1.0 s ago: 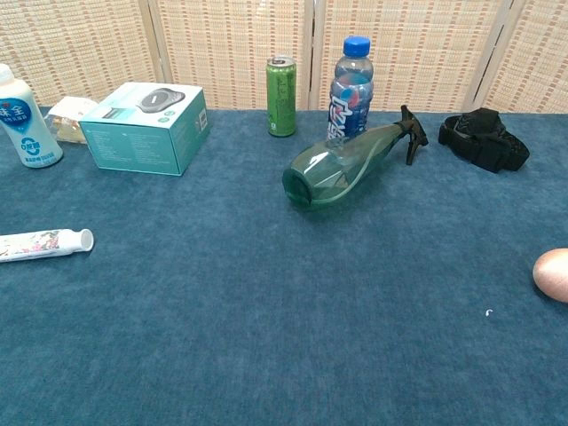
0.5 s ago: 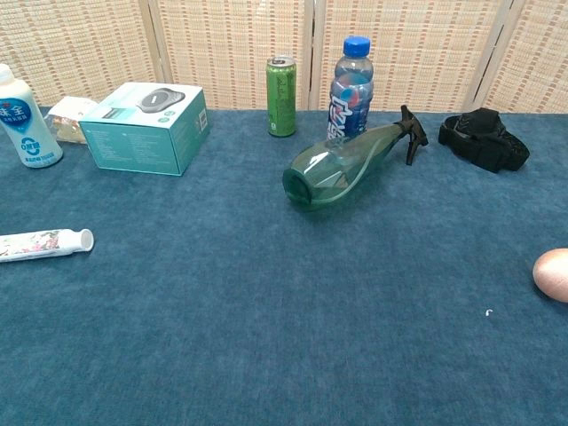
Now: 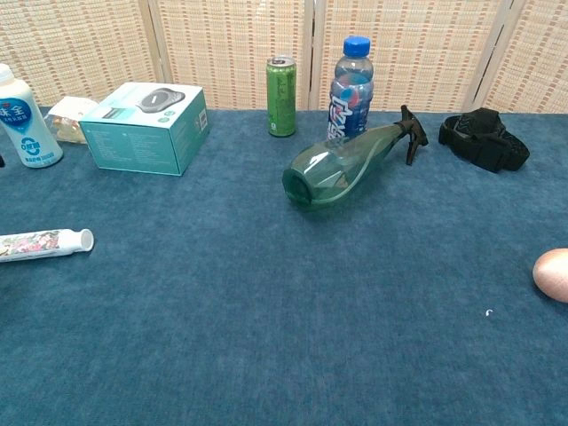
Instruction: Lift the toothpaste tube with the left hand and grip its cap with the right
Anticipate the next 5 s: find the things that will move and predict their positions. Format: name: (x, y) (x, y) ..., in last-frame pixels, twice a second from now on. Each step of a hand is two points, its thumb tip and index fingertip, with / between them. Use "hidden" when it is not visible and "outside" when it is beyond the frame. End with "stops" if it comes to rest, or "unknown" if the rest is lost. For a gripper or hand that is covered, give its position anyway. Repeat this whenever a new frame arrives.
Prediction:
white floral toothpaste tube: (39, 245) (39, 245) (39, 245) (39, 245) (38, 245) (35, 247) (38, 237) (64, 196) (124, 168) (161, 163) (179, 162)
left robot hand: (0, 217)/(3, 165) (31, 253)/(59, 202) (34, 268)/(57, 222) (38, 268)/(56, 227) (37, 265)/(51, 233) (33, 258)/(42, 236) (38, 245)/(45, 225) (67, 204)/(76, 178) (126, 172)/(136, 139) (161, 166)/(173, 127) (180, 164)/(191, 124)
right robot hand: outside outside outside outside outside outside outside outside (523, 85)/(466, 12) (367, 112)/(309, 50) (293, 126)/(241, 78)

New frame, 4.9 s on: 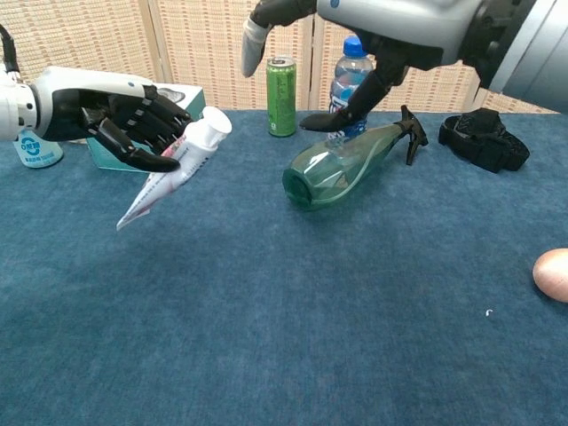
white floral toothpaste tube: (178, 163) (182, 158) (187, 156) (193, 158) (195, 159) (198, 153) (193, 145) (175, 131) (161, 127) (143, 160) (131, 202)
left robot hand: (179, 165)/(190, 125) (184, 159)/(195, 119) (188, 157)/(201, 115) (193, 158)/(206, 114) (196, 158)/(207, 112) (199, 151)/(202, 106) (194, 139)/(197, 100) (178, 126)/(186, 93) (166, 121)/(176, 90) (147, 162)/(160, 136) (130, 188)/(152, 169)
right robot hand: (300, 124)/(247, 75) (264, 132)/(216, 90) (243, 132)/(203, 98) (235, 129)/(203, 101) (231, 124)/(205, 97) (225, 106)/(207, 79) (228, 98)/(216, 70) (244, 104)/(234, 86) (256, 95)/(246, 78) (331, 32)/(316, 15) (399, 18)/(385, 0)

